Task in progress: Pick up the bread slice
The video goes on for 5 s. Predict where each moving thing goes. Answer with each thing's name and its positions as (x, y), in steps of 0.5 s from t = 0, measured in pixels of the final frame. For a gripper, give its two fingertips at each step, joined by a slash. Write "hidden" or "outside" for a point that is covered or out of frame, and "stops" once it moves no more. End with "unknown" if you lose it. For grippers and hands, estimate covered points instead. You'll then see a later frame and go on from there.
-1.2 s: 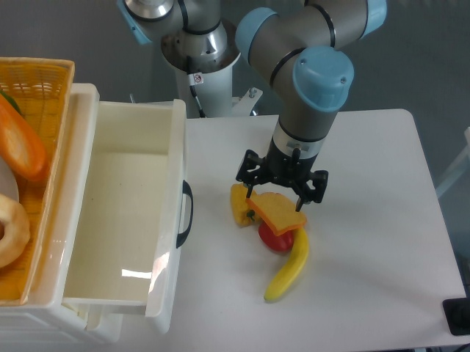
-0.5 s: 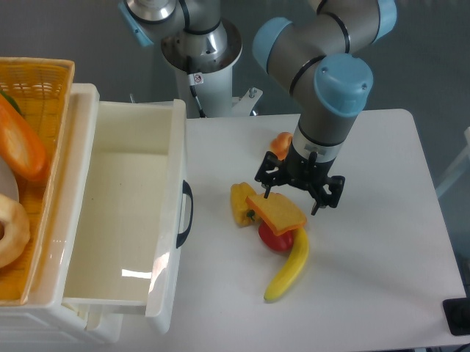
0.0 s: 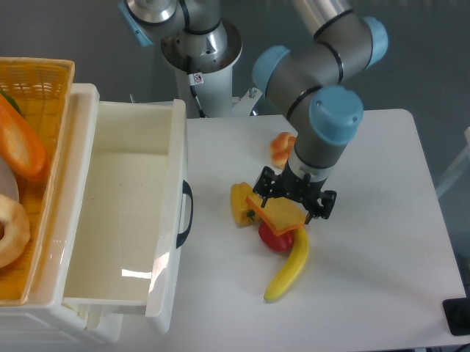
bread slice: (277, 213) (277, 213) (277, 213) (277, 213) (277, 213) (277, 213) (278, 212) (280, 211) (289, 208) (295, 210) (278, 215)
red bell pepper: (275, 235) (275, 235) (275, 235) (275, 235) (275, 235) (275, 235) (272, 236) (264, 238) (261, 241) stops
gripper: (306, 219)/(266, 204) (303, 219)/(264, 208) (307, 205)/(267, 210) (292, 206)/(254, 214) (289, 208)/(251, 217) (288, 210)/(251, 218) (284, 214)/(255, 220) (273, 217)/(273, 217) (287, 213)/(287, 213) (301, 207)/(301, 207) (277, 208)/(277, 208)

